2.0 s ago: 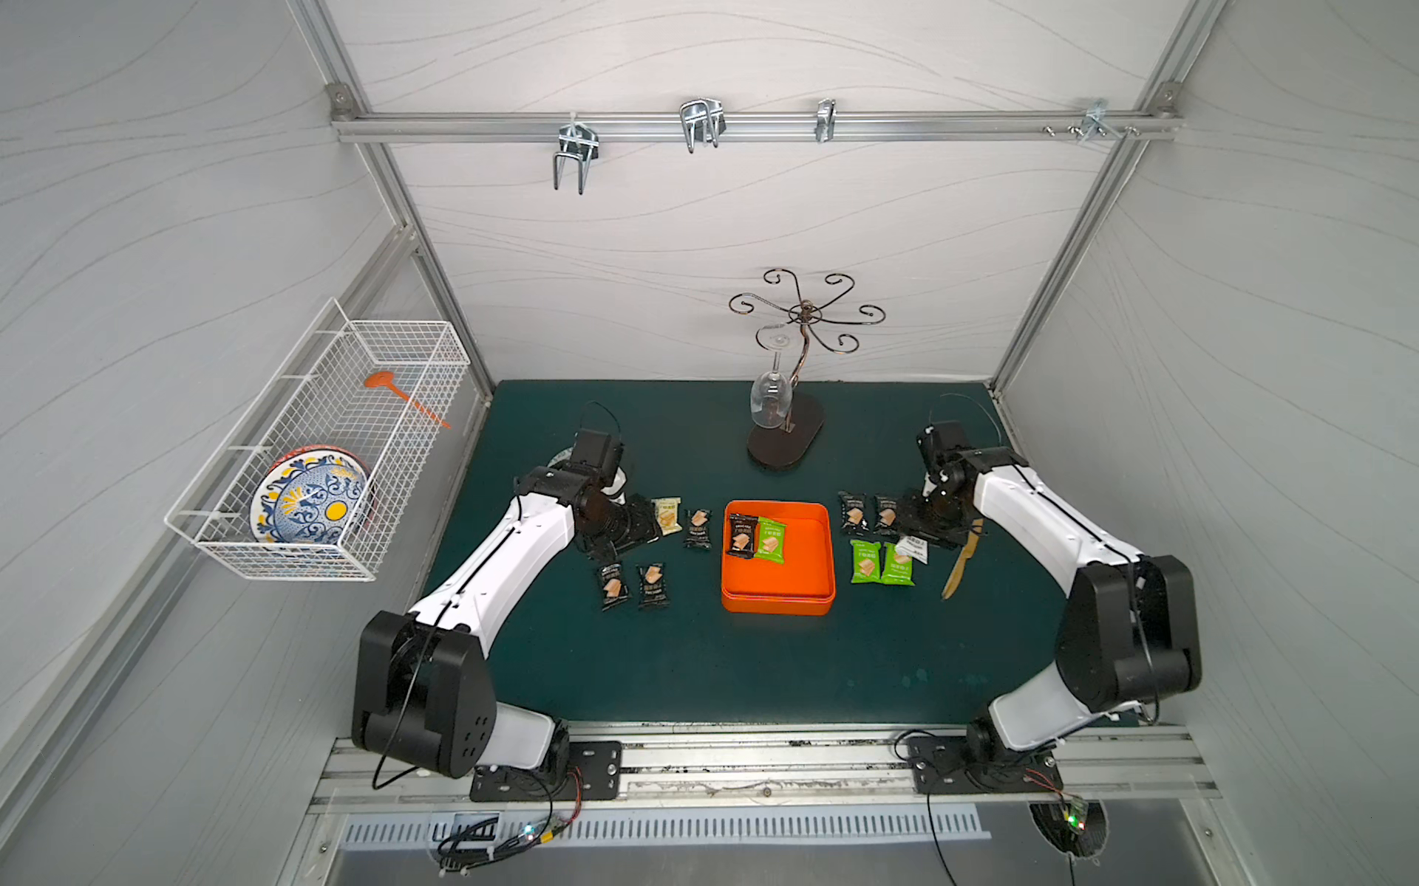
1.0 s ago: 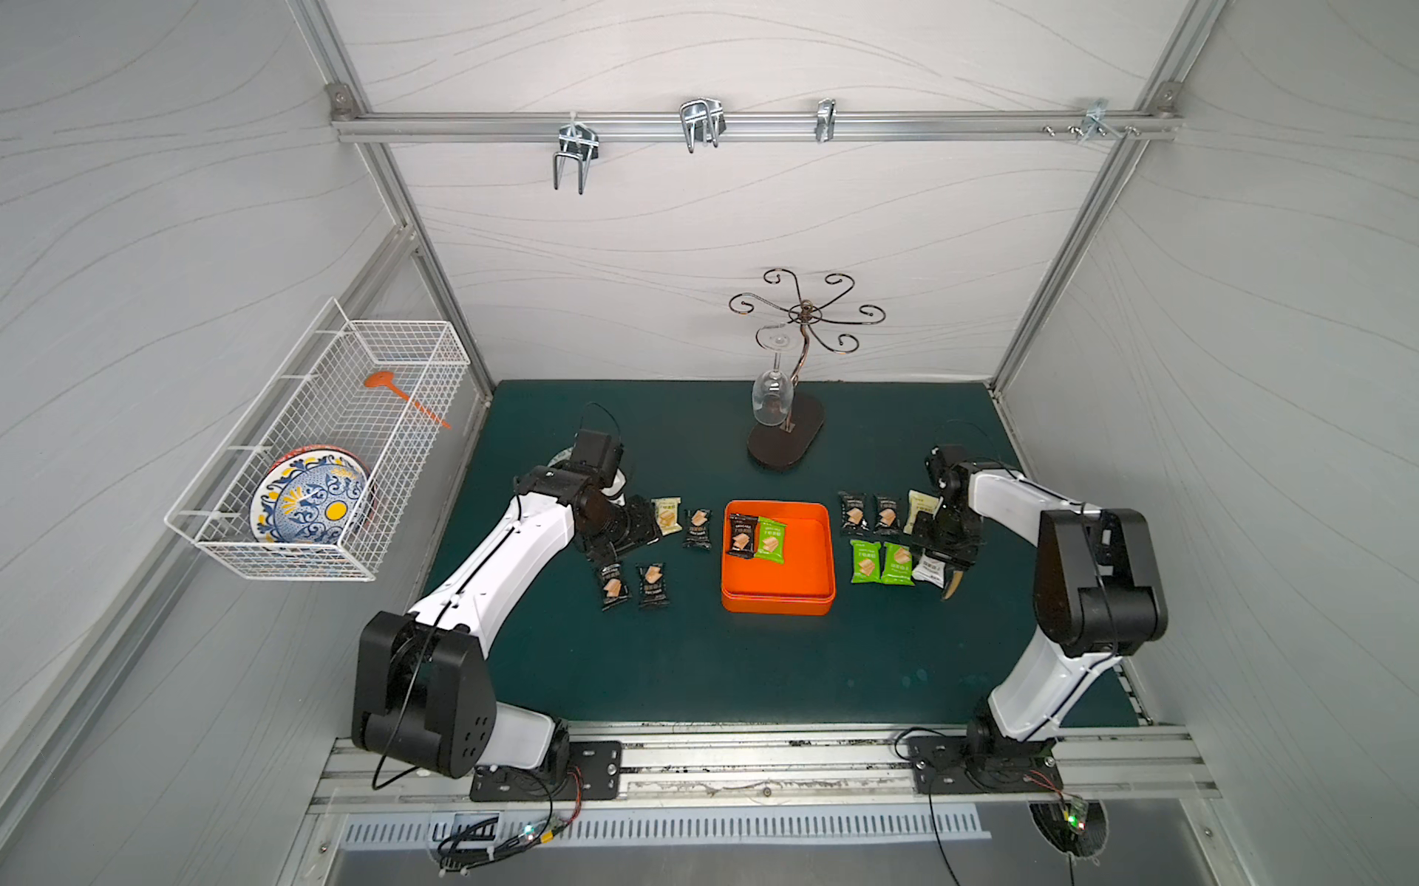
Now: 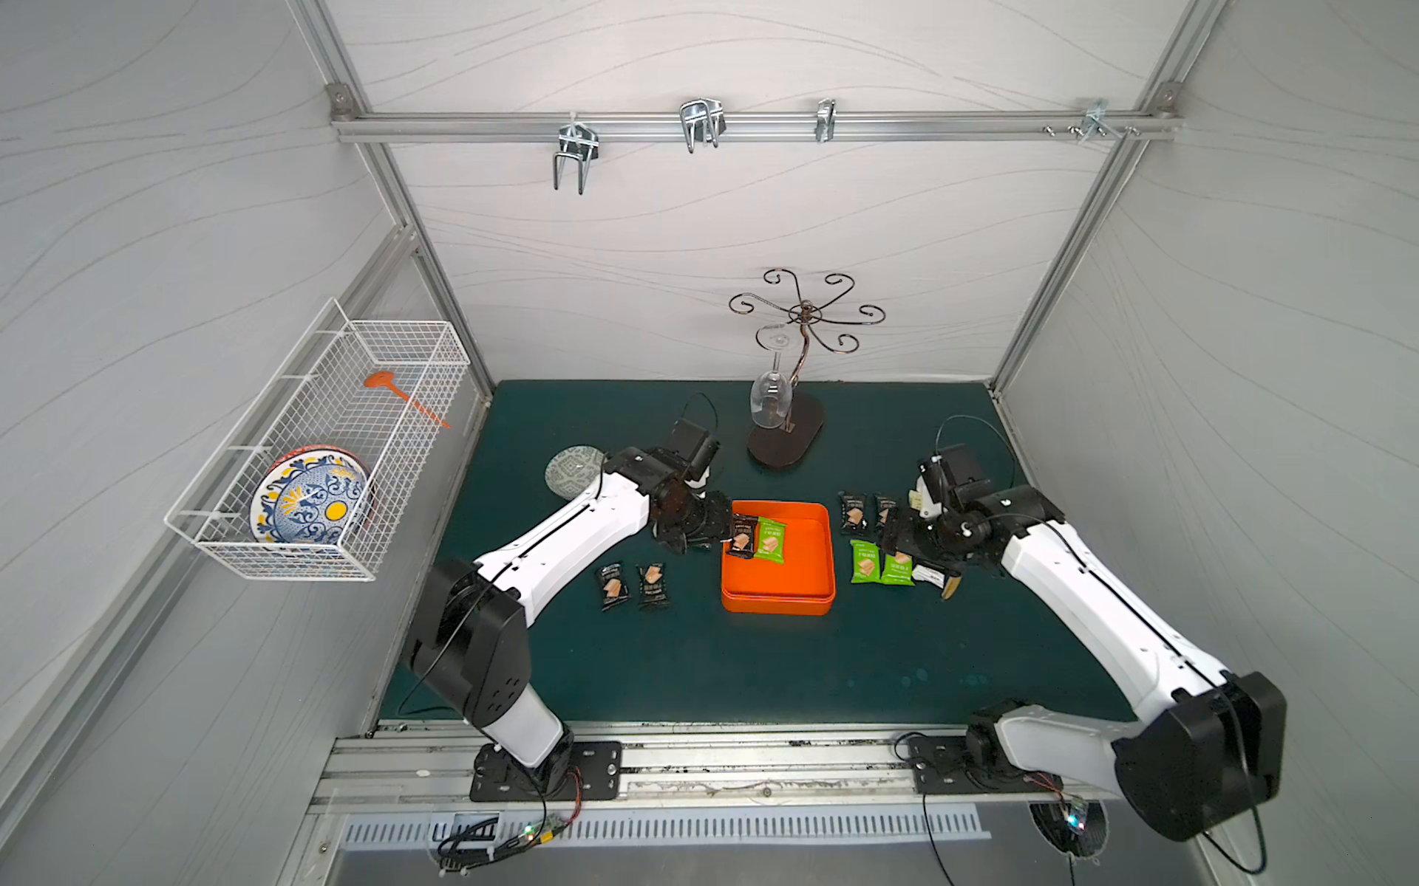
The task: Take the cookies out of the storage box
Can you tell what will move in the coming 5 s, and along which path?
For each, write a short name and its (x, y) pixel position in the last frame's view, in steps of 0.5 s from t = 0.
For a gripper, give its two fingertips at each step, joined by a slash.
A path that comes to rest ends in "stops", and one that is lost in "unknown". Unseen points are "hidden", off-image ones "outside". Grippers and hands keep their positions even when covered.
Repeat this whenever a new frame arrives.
green cookie packet: (769, 538) (769, 538) (769, 538) (769, 538) (769, 538) (769, 539) (770, 540) (771, 533) (732, 528) (658, 530) (630, 529)
left gripper: (703, 547)/(730, 536) (746, 540)/(775, 535) (762, 542)/(795, 540) (758, 541)/(793, 541) (759, 543)/(789, 543) (761, 546)/(785, 546) (763, 546)/(783, 546) (762, 536)/(782, 536) (723, 529)/(743, 529) (649, 531)/(670, 530) (621, 532)/(643, 529)
right gripper: (887, 538)/(909, 558) (892, 535)/(911, 557) (907, 529)/(923, 553) (908, 527)/(926, 552) (911, 527)/(929, 552) (911, 527)/(929, 552) (911, 527)/(929, 551) (904, 526)/(922, 550) (878, 526)/(895, 550) (848, 521)/(865, 543) (840, 514)/(856, 535)

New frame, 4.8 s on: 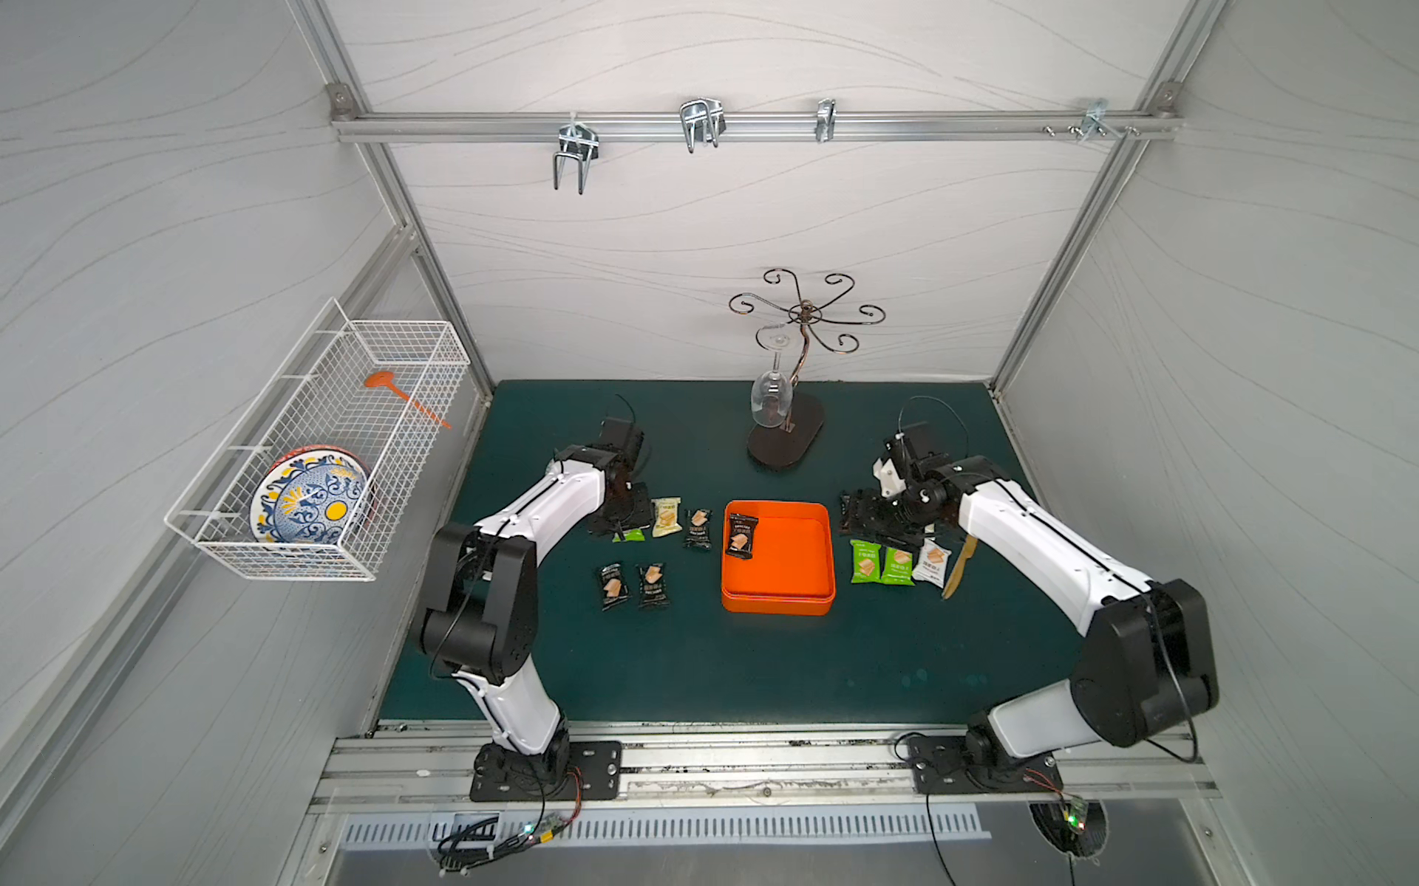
left gripper: (621, 529)/(643, 527) (620, 534)/(644, 532) (622, 534)/(655, 529) (651, 525)/(685, 519) (713, 532)/(744, 531) (735, 537)/(768, 539) (731, 539)/(763, 543) (730, 540)/(758, 545) (730, 540)/(756, 545) (727, 539)/(751, 543) (726, 538)/(745, 540)
right gripper: (840, 516)/(856, 536) (841, 512)/(856, 534) (845, 512)/(860, 535) (854, 516)/(869, 539) (857, 522)/(873, 544) (866, 523)/(881, 545) (870, 526)/(885, 548) stops

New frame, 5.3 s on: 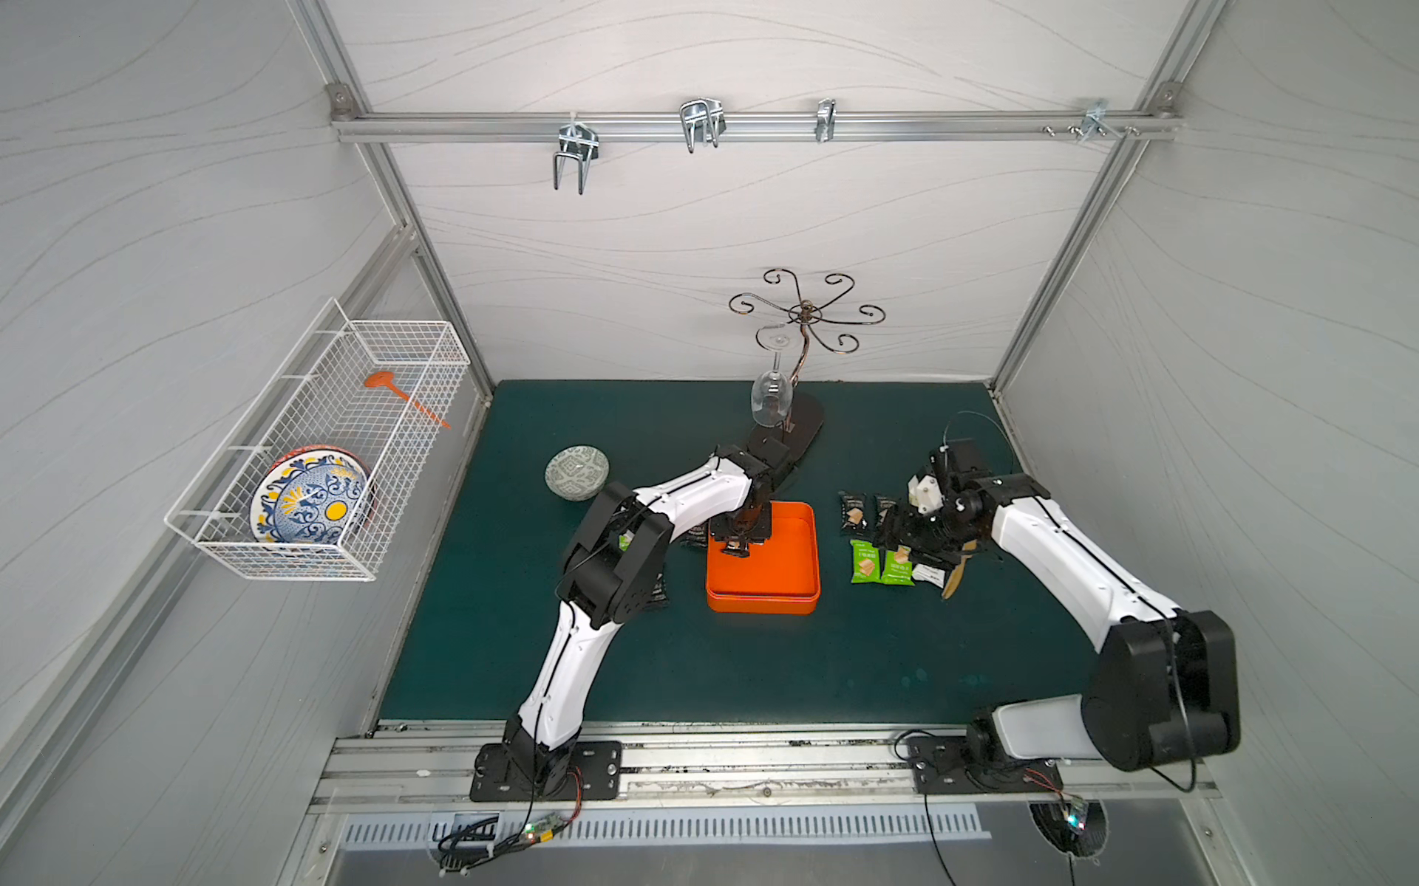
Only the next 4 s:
black cookie packet: (736, 538) (736, 528) (718, 521) (666, 537) (607, 553) (573, 560) (570, 563) (570, 563) hidden
left gripper: (727, 538)/(745, 540) (727, 528)/(746, 529) (710, 521)/(729, 521) (657, 537)/(676, 534) (598, 554)/(617, 548) (564, 563)/(583, 556) (556, 566)/(585, 560) (559, 550)/(592, 542) (555, 516)/(585, 512)
right gripper: (878, 529)/(896, 552) (877, 528)/(895, 550) (867, 524)/(885, 546) (848, 520)/(865, 541) (840, 516)/(857, 536) (846, 518)/(864, 539) (870, 518)/(886, 541) (905, 519)/(915, 546) (913, 507)/(920, 537)

